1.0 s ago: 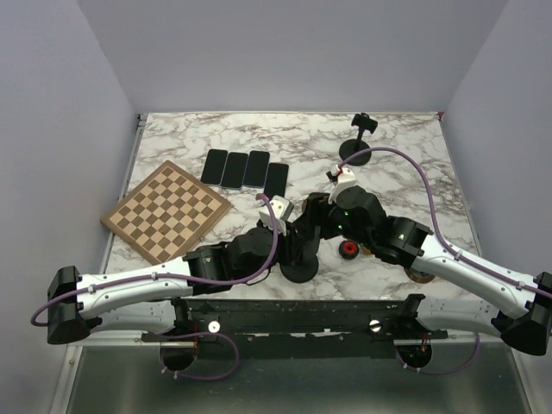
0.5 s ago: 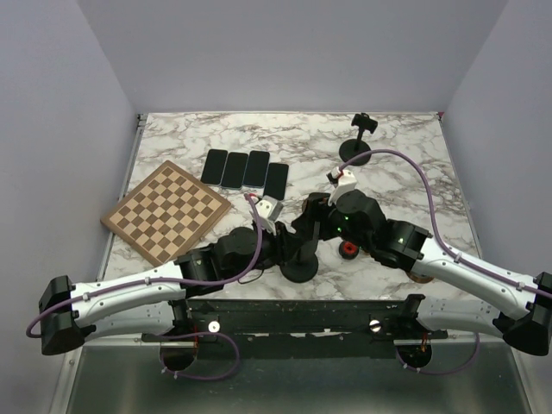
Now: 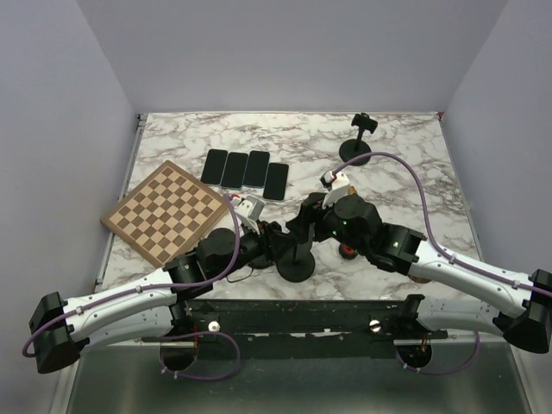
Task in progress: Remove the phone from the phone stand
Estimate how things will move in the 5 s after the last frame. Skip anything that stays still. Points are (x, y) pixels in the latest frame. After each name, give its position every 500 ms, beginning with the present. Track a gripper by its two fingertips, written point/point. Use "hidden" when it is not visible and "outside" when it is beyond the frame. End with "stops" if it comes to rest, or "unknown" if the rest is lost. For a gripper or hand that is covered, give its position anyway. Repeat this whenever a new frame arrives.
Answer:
black smartphone: (304, 238) (306, 243) (304, 241) (317, 208) (337, 196) (339, 179) (321, 156) (311, 160) (307, 171) (306, 176) (302, 179)
robot's left gripper: (292, 237)/(297, 240) (292, 240)/(296, 243) (293, 240)/(297, 243) (290, 240)/(295, 244) (272, 227)/(291, 242) (219, 150)/(252, 164) (191, 154)/(223, 156) (177, 148)/(211, 148) stops
robot's right gripper: (290, 221)/(311, 213) (287, 234)/(304, 221) (285, 226)/(303, 216) (299, 186)/(323, 183) (347, 175)/(374, 181) (332, 164)/(360, 169) (313, 130)/(339, 135) (299, 141)/(321, 145) (298, 157)/(319, 161) (296, 164)/(316, 167) (292, 166)/(311, 171)

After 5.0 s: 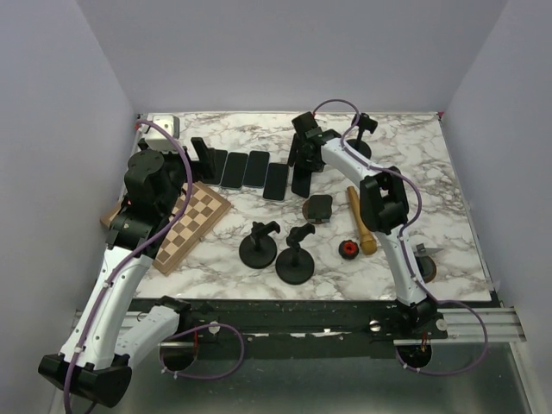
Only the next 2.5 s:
robot's left gripper: (179, 148)/(212, 148) (181, 148)/(213, 148) (181, 148)/(213, 148) (182, 147)/(214, 148) (179, 154)/(211, 157) (130, 168)/(167, 168)
robot's right gripper: (292, 166)/(311, 171) (291, 166)/(313, 171) (290, 165)/(313, 169) (302, 133)/(329, 138) (371, 126)/(402, 130) (473, 151)/(503, 153)

